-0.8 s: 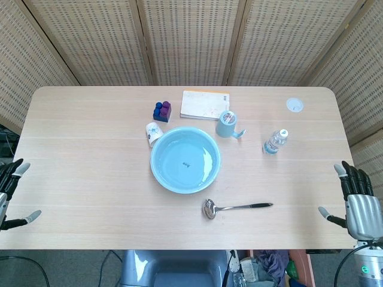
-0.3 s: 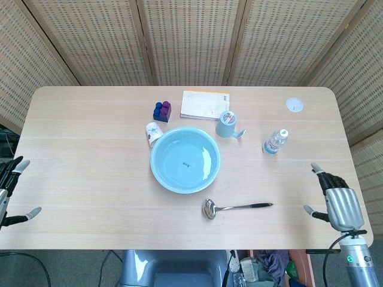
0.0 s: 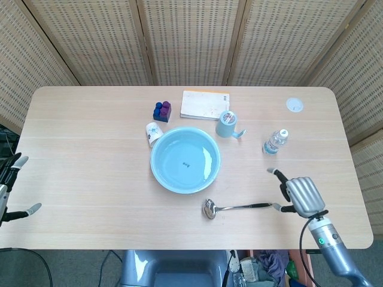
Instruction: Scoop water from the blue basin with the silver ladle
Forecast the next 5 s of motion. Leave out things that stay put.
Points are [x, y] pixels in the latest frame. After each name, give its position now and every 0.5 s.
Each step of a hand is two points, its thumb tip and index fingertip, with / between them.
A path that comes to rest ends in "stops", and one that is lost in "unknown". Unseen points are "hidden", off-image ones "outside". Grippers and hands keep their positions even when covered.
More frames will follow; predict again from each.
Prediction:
silver ladle with black handle: [236, 207] [236, 207] [236, 207] [236, 207] [236, 207] [236, 207] [236, 208] [237, 206] [240, 204] [234, 193] [216, 169]
left robot hand: [41, 204]/[28, 157] [38, 200]/[23, 154] [41, 200]/[28, 154] [43, 201]/[31, 155] [45, 201]/[32, 155] [45, 200]/[33, 154] [45, 200]/[34, 154] [46, 201]/[35, 155] [46, 201]/[36, 155] stops
right robot hand: [273, 204]/[267, 170] [255, 207]/[254, 191] [250, 206]/[250, 197] [253, 208]/[252, 201] [255, 208]/[253, 202] [254, 207]/[253, 202] [254, 207]/[253, 202] [256, 205]/[256, 200] [261, 203]/[261, 198] [257, 190]/[256, 186] [240, 163]/[238, 157]

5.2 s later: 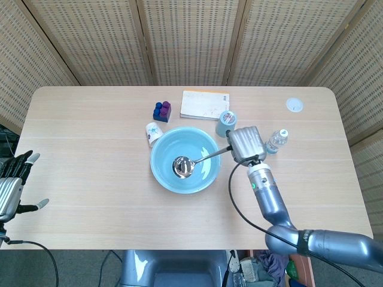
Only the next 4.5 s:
silver ladle with black handle: [208, 157] [197, 147] [194, 146] [193, 147] [194, 151] [196, 159] [201, 164] [202, 158] [198, 152] [197, 148]
right robot hand: [231, 149]/[229, 143] [215, 142]/[214, 136] [209, 141]/[209, 135] [206, 141]/[208, 134] [205, 144]/[210, 135] [208, 151]/[214, 142] [214, 156]/[219, 147] [219, 152]/[220, 145] [217, 146]/[217, 139] [216, 142]/[216, 136]

